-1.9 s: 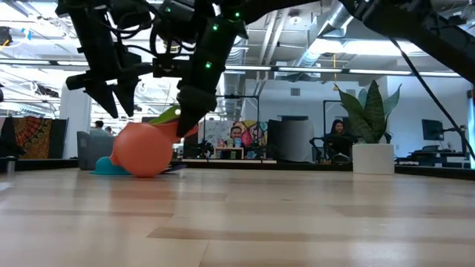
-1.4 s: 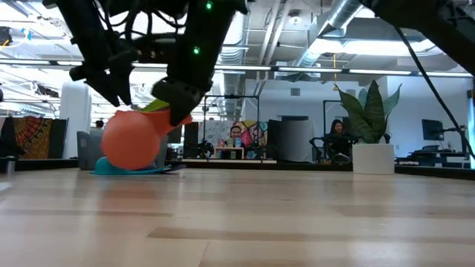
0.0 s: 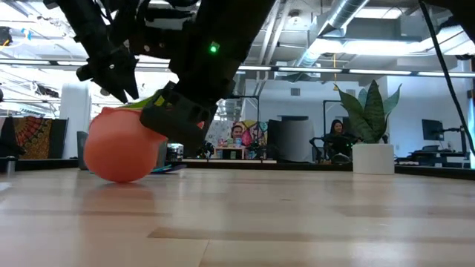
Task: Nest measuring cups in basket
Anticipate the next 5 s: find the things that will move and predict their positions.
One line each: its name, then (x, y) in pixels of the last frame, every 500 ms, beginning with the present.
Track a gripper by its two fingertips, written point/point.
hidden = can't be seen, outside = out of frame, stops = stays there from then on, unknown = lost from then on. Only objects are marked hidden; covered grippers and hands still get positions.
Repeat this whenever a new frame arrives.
orange stack of nested measuring cups: (129, 142) (119, 145) (108, 149) (117, 153) stops
robot's left gripper: (129, 101)/(138, 97) (130, 100)/(139, 97) (130, 100)/(139, 96) (133, 97)/(143, 94) (131, 97)/(141, 91) (112, 109)/(121, 102) (84, 141)/(88, 138) (98, 139)/(101, 136) (92, 157)/(96, 155) (114, 123)/(117, 119) (110, 136)/(112, 134)
robot's right gripper: (180, 128)/(183, 123) (180, 143)/(186, 132) (187, 144)/(192, 131) (194, 159)/(210, 134) (175, 96)/(199, 85) (156, 27)/(182, 46) (157, 96)/(179, 112) (153, 119)/(171, 135) (157, 151)/(171, 162) (178, 125)/(189, 137) (163, 127)/(175, 145)

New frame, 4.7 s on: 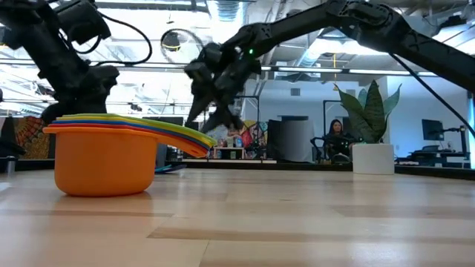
teal measuring cup: (122, 166) (122, 166) (122, 166) (122, 166) (122, 166) (123, 166) (125, 166) (126, 166) (132, 155) (150, 118) (161, 89)
robot's left gripper: (106, 134)/(110, 131) (109, 138)/(110, 137) (113, 146)/(114, 146) (112, 155)/(113, 155) (112, 155)/(113, 155) (113, 155)/(114, 154) (119, 151)/(120, 151) (119, 166)/(120, 166) (125, 167)/(126, 166) (155, 112)/(157, 108) (155, 82)/(159, 66)
robot's right gripper: (186, 120)/(197, 133) (172, 99)/(180, 117) (187, 130)/(195, 143) (170, 148)/(178, 161) (164, 157)/(173, 169) (170, 164)/(179, 174) (168, 166)/(175, 173) (172, 170)/(173, 171) (176, 165)/(176, 165) (188, 109)/(188, 109) (194, 71)/(194, 71)

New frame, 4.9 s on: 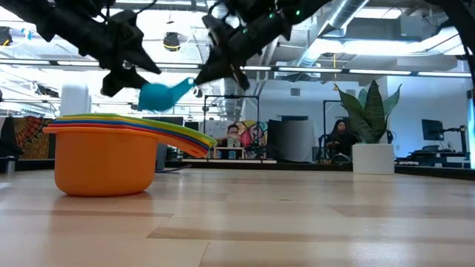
teal measuring cup: (163, 96) (158, 72) (156, 65) (154, 53) (157, 31) (182, 15) (193, 14) (199, 17) (210, 24) (221, 31) (212, 44)
robot's left gripper: (156, 88)/(160, 74) (158, 64)/(160, 45) (160, 69)/(161, 52) (163, 48)/(163, 48) (158, 13)/(158, 13) (186, 4)/(186, 4) (190, 4)/(190, 4) (197, 1)/(197, 1) (208, 8)/(208, 8) (168, 8)/(168, 9) (135, 36)/(143, 22)
robot's right gripper: (194, 84)/(194, 84) (189, 49)/(189, 49) (185, 42)/(185, 42) (187, 32)/(188, 34) (209, 13)/(216, 32) (199, 22)/(209, 44) (197, 23)/(206, 41) (200, 28)/(206, 41) (204, 35)/(206, 38) (211, 44)/(211, 45) (199, 37)/(199, 37)

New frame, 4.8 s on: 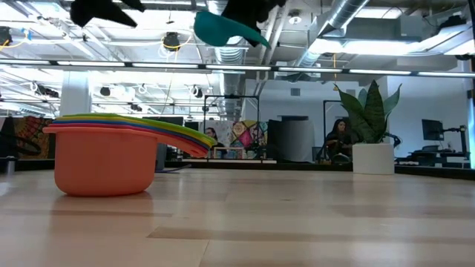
orange stack of nested measuring cups: (119, 154) (119, 154) (119, 154) (119, 154) (119, 154) (119, 154) (119, 154) (120, 152) (126, 151) (135, 153) (135, 153)
teal measuring cup: (223, 30) (196, 67) (160, 84) (144, 84) (137, 80) (137, 77) (139, 80) (138, 94) (136, 104) (141, 111) (139, 131)
robot's left gripper: (142, 22)/(147, 9) (128, 58)/(140, 44) (102, 67)/(115, 54) (97, 71)/(110, 60) (96, 73)/(109, 62) (96, 73)/(108, 63) (102, 59)/(112, 49) (109, 63)/(119, 54) stops
robot's right gripper: (210, 38)/(210, 39) (176, 60)/(176, 61) (133, 73)/(133, 73) (119, 70)/(118, 70) (112, 63)/(111, 63) (116, 67)/(115, 67) (119, 71)/(119, 71) (130, 81)/(129, 81) (117, 97)/(117, 97) (120, 99)/(119, 99) (130, 100)/(127, 102)

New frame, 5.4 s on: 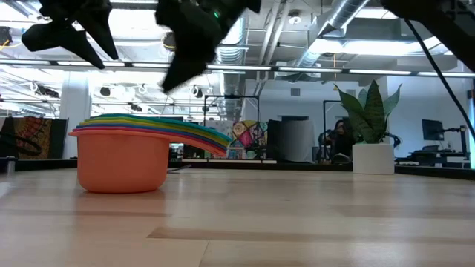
robot's left gripper: (107, 66)/(118, 57) (109, 78)/(120, 72) (128, 108)/(138, 106) (137, 115)/(145, 113) (144, 113)/(153, 110) (137, 115)/(146, 112) (110, 139)/(119, 138) (95, 154)/(105, 155) (101, 151)/(110, 153) (96, 152)/(105, 153) (102, 150)/(103, 150)
robot's right gripper: (156, 80)/(158, 87) (197, 106)/(203, 114) (195, 134)/(204, 142) (178, 139)/(194, 153) (179, 157)/(196, 170) (170, 165)/(182, 177) (181, 148)/(189, 155) (189, 138)/(196, 145) (190, 138)/(197, 145) (193, 137)/(200, 144) (211, 83)/(217, 90)

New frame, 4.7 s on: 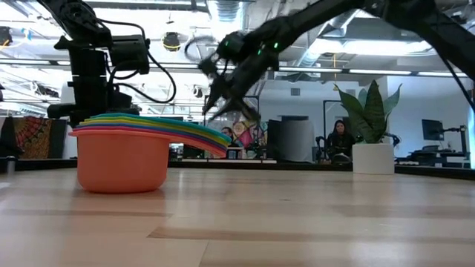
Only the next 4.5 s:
robot's left gripper: (97, 153)/(102, 153) (104, 150)/(105, 150) (104, 151)/(104, 151) (119, 163)/(119, 163) (159, 171)/(159, 171) (175, 142)/(175, 142) (162, 150)/(162, 150) (162, 152)/(162, 152) (166, 152)/(166, 152) (168, 151)/(168, 151)
robot's right gripper: (198, 117)/(205, 124) (214, 74)/(219, 81) (209, 67)/(214, 75) (209, 67)/(214, 75) (223, 69)/(229, 76) (252, 90)/(258, 98) (222, 138)/(234, 152) (200, 160)/(218, 179) (207, 165)/(216, 175) (200, 157)/(212, 172)

